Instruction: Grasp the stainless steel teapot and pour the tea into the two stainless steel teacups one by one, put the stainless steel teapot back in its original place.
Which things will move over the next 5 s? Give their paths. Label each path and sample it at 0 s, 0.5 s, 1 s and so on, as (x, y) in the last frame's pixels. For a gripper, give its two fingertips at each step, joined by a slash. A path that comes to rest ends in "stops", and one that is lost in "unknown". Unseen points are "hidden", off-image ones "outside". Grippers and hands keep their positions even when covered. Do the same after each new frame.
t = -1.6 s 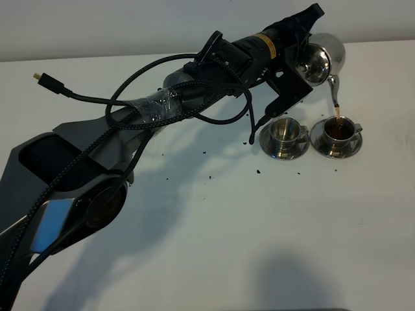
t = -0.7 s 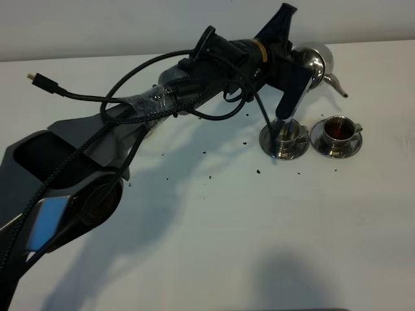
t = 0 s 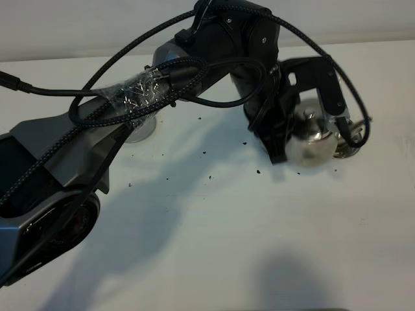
stainless steel teapot: (311, 133) (295, 120) (274, 108) (246, 98) (238, 92) (247, 84) (256, 81) (254, 82) (256, 78) (263, 72) (270, 68)
black robot gripper: (273, 139)/(276, 135) (256, 130)/(261, 127) (237, 118)/(242, 114) (216, 102)/(218, 97) (210, 90)/(212, 85) (219, 78)/(222, 73) (230, 69)/(234, 64) (235, 65)/(238, 60) (241, 60)/(245, 55) (251, 53)/(255, 49) (260, 49)/(264, 45)

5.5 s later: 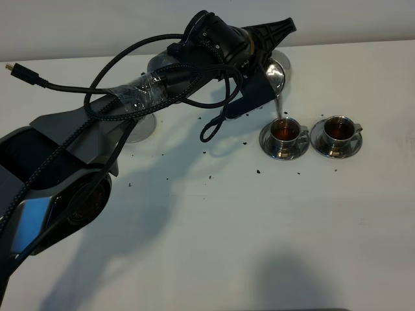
stainless steel teapot: (272, 73) (277, 72) (280, 71) (281, 69) (280, 69) (272, 76) (263, 83) (260, 85) (259, 126) (244, 132) (179, 99)
black robot gripper: (266, 52)/(270, 49) (271, 52)/(275, 48) (275, 51)/(279, 47) (277, 48)/(281, 45) (275, 49)/(279, 46) (262, 56)/(266, 52) (244, 71)/(248, 67) (228, 92)/(233, 89) (224, 142)/(230, 140) (211, 150)/(217, 149) (155, 120)/(161, 121)

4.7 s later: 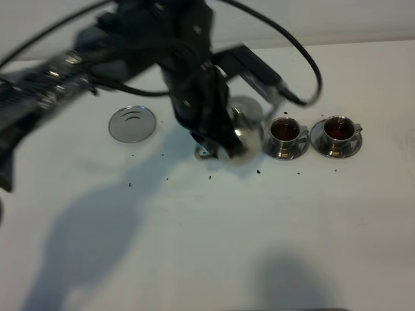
stainless steel teapot: (238, 131) (160, 92) (139, 97) (127, 99) (130, 105) stops
black robot gripper: (205, 148)/(211, 148) (139, 114)/(145, 116) (123, 119)/(130, 120) (112, 120)/(119, 122) (113, 127)/(121, 128) (113, 131)/(122, 133) (112, 132)/(122, 134) (112, 131)/(118, 132) (112, 129)/(119, 131) (107, 129)/(121, 132) (96, 131)/(122, 135)

